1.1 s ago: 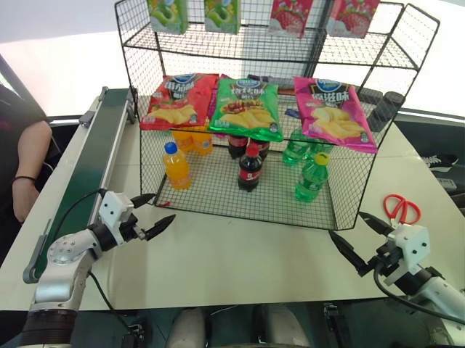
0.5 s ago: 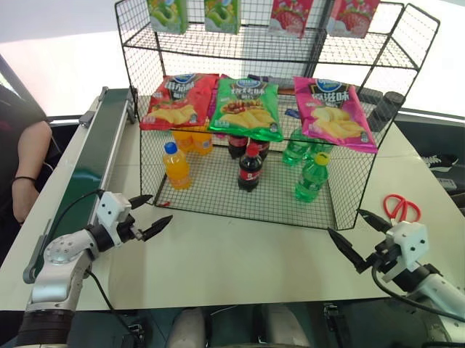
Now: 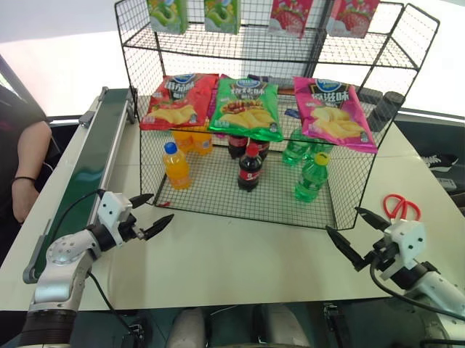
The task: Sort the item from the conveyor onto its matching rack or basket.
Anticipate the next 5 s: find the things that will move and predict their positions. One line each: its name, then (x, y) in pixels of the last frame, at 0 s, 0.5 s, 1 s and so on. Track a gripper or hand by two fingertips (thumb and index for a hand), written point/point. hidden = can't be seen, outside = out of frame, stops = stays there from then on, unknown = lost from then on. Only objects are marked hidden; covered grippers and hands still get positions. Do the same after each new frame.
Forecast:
green soda bottle with yellow cap: (312, 178) (312, 178) (312, 178) (303, 183) (224, 170) (54, 54) (93, 63) (98, 79) (93, 97) (83, 117) (72, 140)
left gripper: (154, 194)/(174, 214) (154, 201)/(174, 220) (151, 197)/(173, 216) (150, 197)/(173, 215) (154, 192)/(176, 210) (154, 192)/(176, 210) (138, 190)/(163, 204) (79, 179)/(111, 179) (54, 178)/(90, 173) (48, 184)/(86, 176) (44, 188)/(83, 179)
right gripper: (325, 225)/(355, 207) (321, 228)/(349, 210) (317, 225)/(346, 206) (316, 223)/(345, 205) (317, 223)/(345, 205) (317, 223)/(345, 205) (307, 222)/(333, 202) (263, 222)/(286, 196) (238, 228)/(258, 199) (235, 230)/(254, 203) (232, 230)/(251, 202)
human hand: (34, 208)/(23, 222) outside (237, 183)/(270, 175) (305, 171)/(330, 150) (259, 192)/(283, 155) outside (72, 53)/(89, 40) (55, 83)/(71, 67) (45, 137)/(56, 122) (41, 185)/(35, 189) (38, 205)/(25, 217)

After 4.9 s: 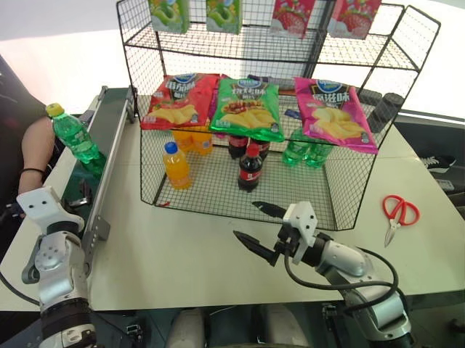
green soda bottle with yellow cap: (74, 135) (63, 161) (56, 177) (93, 163) (204, 185) (237, 197) (251, 202) (283, 194) (316, 186) (314, 179) (310, 177)
left gripper: (44, 188)/(83, 179) (45, 188)/(83, 180) (48, 186)/(81, 176) (85, 174)/(121, 170) (195, 186)/(221, 201) (228, 195)/(246, 220) (233, 198)/(251, 224) (229, 193)/(245, 222) (225, 189)/(239, 219) (226, 192)/(240, 222) (227, 196)/(240, 227)
right gripper: (232, 231)/(251, 203) (232, 230)/(251, 202) (232, 233)/(250, 204) (234, 230)/(251, 201) (234, 218)/(249, 187) (232, 213)/(247, 183) (236, 207)/(253, 184) (269, 194)/(291, 181) (302, 180)/(328, 177) (303, 171)/(330, 171) (302, 171)/(333, 167)

